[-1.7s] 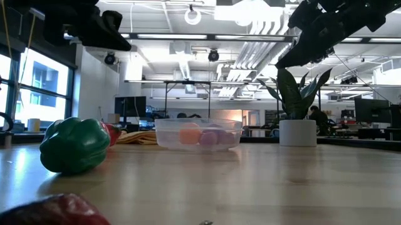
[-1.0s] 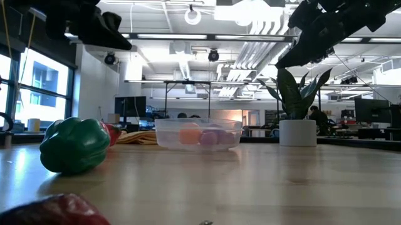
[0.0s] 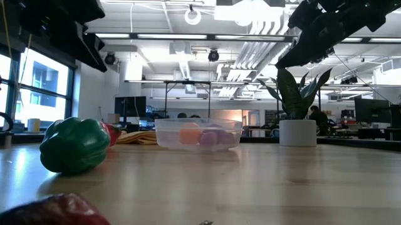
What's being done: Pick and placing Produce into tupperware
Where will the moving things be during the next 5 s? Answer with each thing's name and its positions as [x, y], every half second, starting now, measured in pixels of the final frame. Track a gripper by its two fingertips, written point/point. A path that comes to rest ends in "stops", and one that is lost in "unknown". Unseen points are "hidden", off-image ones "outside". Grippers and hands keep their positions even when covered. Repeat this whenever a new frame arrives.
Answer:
red pomegranate: [105, 134] [105, 134] [105, 134] [105, 134] [105, 134] [105, 134] [105, 134] [106, 134] [106, 134] [116, 126] [139, 105]
robot's left gripper: [104, 73]/[96, 69] [102, 90]/[88, 88] [108, 115]/[94, 113] [109, 123]/[96, 122] [111, 122]/[98, 121] [109, 134]/[91, 134] [111, 143]/[93, 144] [113, 143]/[98, 144] [112, 143]/[100, 144] [112, 142]/[100, 144] [127, 125]/[116, 125]

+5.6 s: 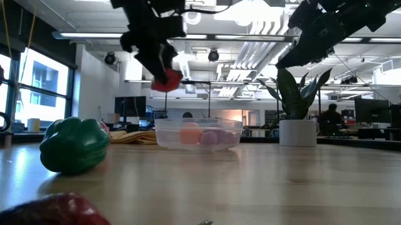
red pomegranate: [166, 81] [180, 101] [188, 116] [187, 122] [187, 128] [186, 131] stops
robot's left gripper: [172, 87]/[166, 86] [190, 109]/[184, 109] [194, 120]/[187, 121] [193, 126]/[186, 127] [193, 130]/[186, 131] [192, 130]/[183, 132] [195, 125]/[186, 126] [181, 96]/[170, 95] [140, 70]/[127, 69] [108, 83]/[90, 83] [106, 100]/[78, 103]

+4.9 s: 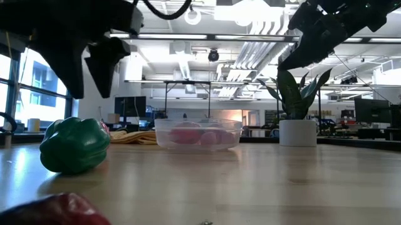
red tomato: [93, 137] [93, 137] [93, 137] [93, 137] [93, 137] [93, 137] [93, 137] [94, 137] [97, 137] [107, 129] [141, 88]
robot's left gripper: [106, 100]/[81, 101] [109, 109]/[78, 113] [109, 131]/[77, 132] [107, 142]/[74, 145] [108, 147]/[75, 150] [107, 147]/[81, 149] [103, 158]/[77, 162] [104, 157]/[82, 162] [109, 156]/[88, 161] [114, 153]/[95, 158] [154, 95]/[142, 98]

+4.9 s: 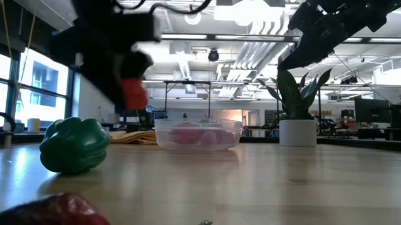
red pomegranate: [186, 134] [186, 134] [186, 134] [177, 133] [173, 133] stops
red tomato: [131, 94] [181, 64] [192, 93] [192, 112] [191, 115] [190, 114] [191, 118] [192, 123] [194, 128] stops
robot's left gripper: [143, 111]/[128, 114] [187, 76]/[181, 76] [199, 109]/[194, 111] [196, 121]/[191, 124] [195, 123]/[190, 126] [194, 124]/[188, 126] [194, 125]/[188, 126] [194, 125]/[187, 127] [193, 124]/[185, 127] [193, 101]/[184, 99] [160, 64]/[146, 57]

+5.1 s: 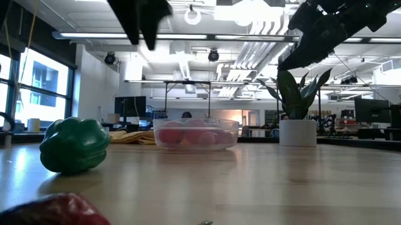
robot's left gripper: [150, 53]/[135, 48] [85, 10]/outside outside outside outside outside outside outside outside outside outside

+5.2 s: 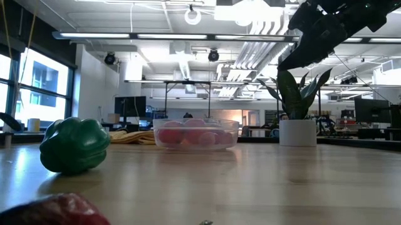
small red strawberry: hidden hidden hidden [73, 64] [121, 65] [178, 70] [179, 101] [180, 119] [182, 132] [184, 138] [184, 138]
robot's left gripper: outside outside outside [28, 79]/[47, 82] [142, 57]/[152, 58] [175, 74]/[182, 73] [176, 107]/[183, 106] [177, 124]/[184, 123] [177, 127]/[186, 126] [183, 117]/[192, 115] [143, 85]/[161, 76]

